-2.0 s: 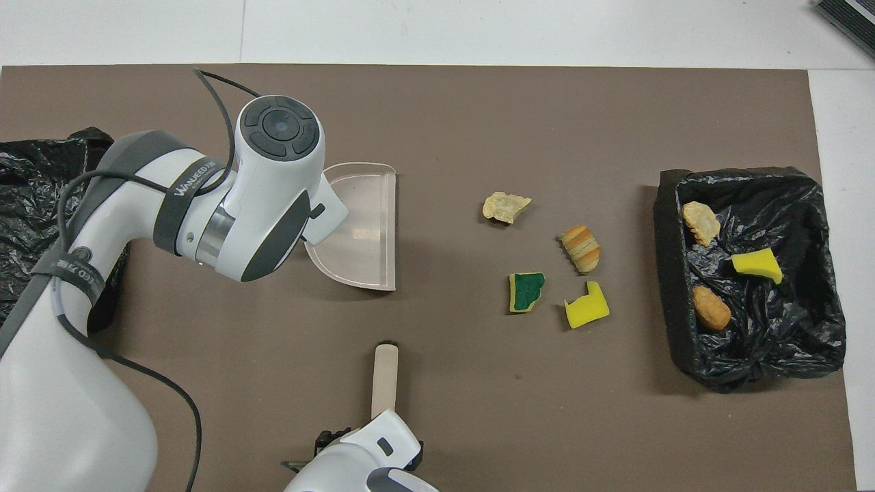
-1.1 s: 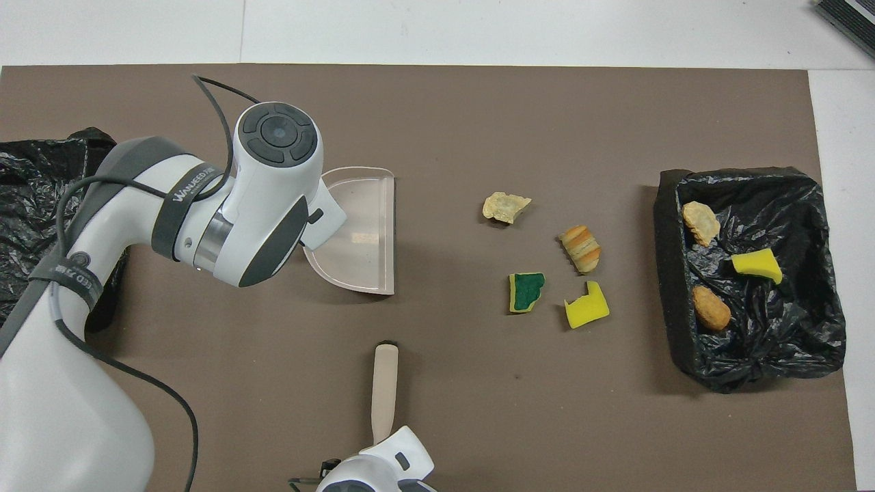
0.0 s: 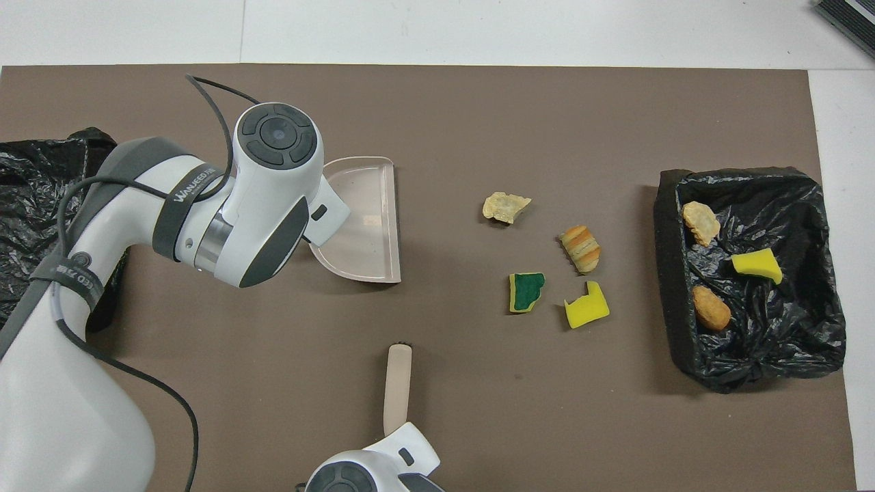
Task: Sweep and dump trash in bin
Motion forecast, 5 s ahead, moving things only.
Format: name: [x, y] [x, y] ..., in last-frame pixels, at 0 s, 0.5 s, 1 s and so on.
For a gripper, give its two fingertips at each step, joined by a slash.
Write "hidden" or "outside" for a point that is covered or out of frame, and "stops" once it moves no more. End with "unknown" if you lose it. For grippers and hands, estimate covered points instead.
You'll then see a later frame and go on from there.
beige dustpan: [344, 221] [350, 228] [346, 235] [346, 236] [348, 247] [351, 252] [355, 259] [355, 273] [356, 272] [357, 262] [357, 259]
beige hand brush: [394, 426] [436, 382] [515, 338] [607, 310] [624, 327] [577, 327] [521, 321] [462, 314] [403, 333] [426, 324] [521, 296]
green-topped sponge piece: [526, 291] [526, 291] [526, 291] [526, 291] [526, 291] [504, 282] [469, 268] [429, 251] [387, 248] [372, 236] [371, 232]
yellow sponge piece: [587, 306] [587, 306] [587, 306] [587, 306] [587, 306] [546, 299] [497, 288] [440, 280] [376, 298] [368, 291] [370, 286]
striped croissant piece: [580, 249] [580, 249] [580, 249] [580, 249] [580, 249] [558, 238] [540, 228] stops
robot's left gripper: [283, 223]/[282, 206] [290, 230]/[289, 213] [286, 237]/[285, 220] [285, 239]/[284, 222] [288, 251]/[288, 233] [289, 252]/[289, 234] [297, 262]/[296, 244] [291, 279]/[291, 262] stops
robot's right gripper: [397, 482]/[382, 480] [436, 444]/[419, 441] [518, 397]/[501, 394] [621, 357]/[604, 356] [636, 370]/[620, 369] [593, 371]/[578, 368] [521, 363]/[507, 359] [461, 354]/[447, 350] [401, 379]/[387, 375] [407, 384]/[392, 380] [530, 342]/[514, 340]

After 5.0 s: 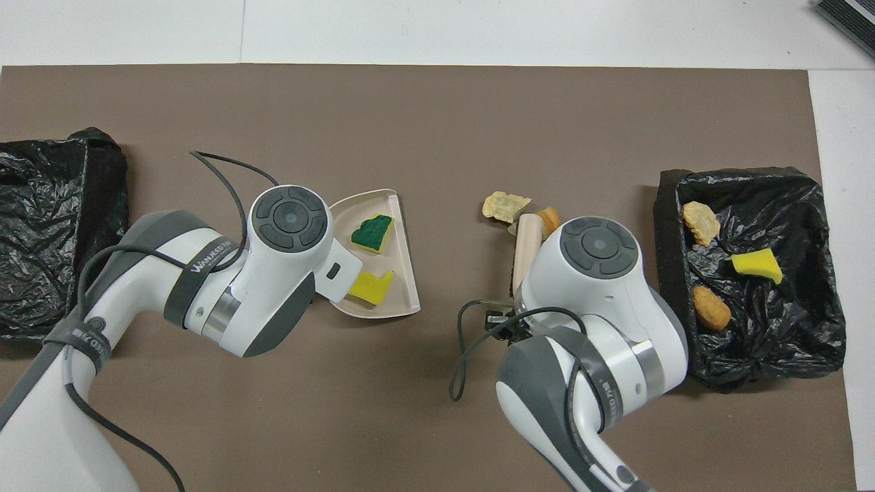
beige dustpan: [357, 260] [358, 250] [360, 239] [365, 241] [369, 245] [370, 246] [370, 245] [370, 245] [370, 245] [360, 248] [278, 258]
beige hand brush: [521, 297] [533, 285] [545, 274] [481, 274] [424, 285] [417, 295] [464, 273] [467, 250] [421, 266] [444, 279] [470, 283]
green-topped sponge piece: [370, 232] [371, 222] [372, 212] [376, 214] [374, 218] [372, 220] [374, 219] [373, 217] [367, 223] [351, 237] [271, 246]
yellow sponge piece: [370, 287] [370, 276] [370, 265] [377, 268] [372, 266] [366, 262] [368, 261] [369, 260] [366, 261] [356, 266] [268, 278]
striped croissant piece: [536, 225] [520, 230] [505, 234] [451, 253] [397, 267] [379, 276] [389, 275] [390, 273] [386, 275] [375, 285] [289, 302]
pale pastry piece: [506, 206] [494, 204] [483, 202] [443, 194] [417, 191] [414, 192] [415, 190] [409, 189] [382, 215] [378, 233] [305, 241]
robot's left gripper: [296, 275]/[292, 258] [290, 270]/[287, 254] [298, 255]/[294, 239] [302, 258]/[298, 242] [308, 262]/[305, 246] [309, 263]/[305, 246] [311, 260]/[308, 244] [311, 259]/[308, 243] [311, 259]/[307, 243] [307, 260]/[305, 244] [247, 268]/[248, 250]
robot's right gripper: [524, 344]/[509, 342] [610, 313]/[595, 313] [563, 310]/[549, 312] [494, 317]/[480, 319] [434, 328]/[421, 330] [414, 357]/[399, 360] [497, 320]/[483, 325] [492, 275]/[479, 280] [447, 305]/[434, 311] [476, 313]/[462, 318] [523, 311]/[507, 314]

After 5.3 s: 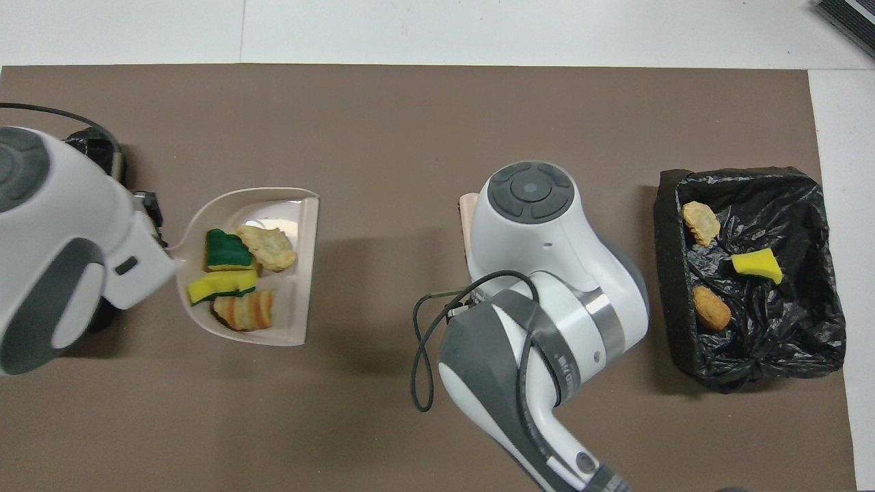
beige dustpan: [235, 264] [22, 226] hidden [1, 219] [3, 219] [1, 205] hidden hidden [28, 213] [155, 227] [267, 215]
beige hand brush: [484, 286] [404, 352] [382, 370] [375, 382] stops
green-topped sponge piece: [228, 250] [7, 220] hidden hidden hidden hidden hidden [4, 206] hidden hidden hidden
yellow sponge piece: [221, 284] [15, 253] hidden hidden hidden hidden hidden hidden hidden hidden hidden
striped croissant piece: [243, 310] [39, 283] hidden hidden hidden hidden [11, 277] [11, 277] [11, 277] hidden hidden
pale pastry piece: [267, 246] [46, 208] hidden hidden hidden hidden [48, 223] [48, 223] [48, 223] hidden hidden
robot's left gripper: [164, 266]/[166, 246] outside outside outside outside outside outside outside outside [67, 233]/[70, 211] [204, 243]/[199, 224]
robot's right gripper: [502, 328]/[485, 330] [417, 402]/[401, 403] [390, 420]/[375, 421] [392, 428]/[368, 429] [435, 390]/[376, 391] [547, 328]/[481, 328] [646, 285]/[580, 291] [754, 254]/[692, 267] [858, 239]/[785, 245] [863, 244]/[788, 236] [865, 257]/[790, 254]

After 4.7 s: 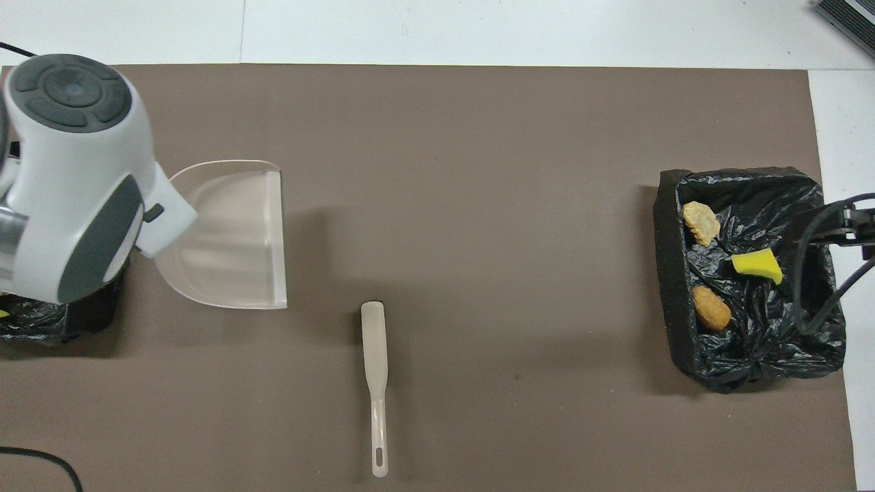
beige dustpan: [206, 235] [304, 203] [349, 184] [363, 168] [374, 171] [389, 184] stops
robot's left gripper: [123, 241]/[123, 220] [244, 238]/[234, 221] [317, 229]/[299, 221] [361, 212]/[341, 212] [378, 217]/[360, 217] [392, 225]/[375, 224] [406, 225]/[363, 224] [322, 213]/[260, 219] [113, 232]/[43, 230] [40, 233]/outside [36, 234]/outside

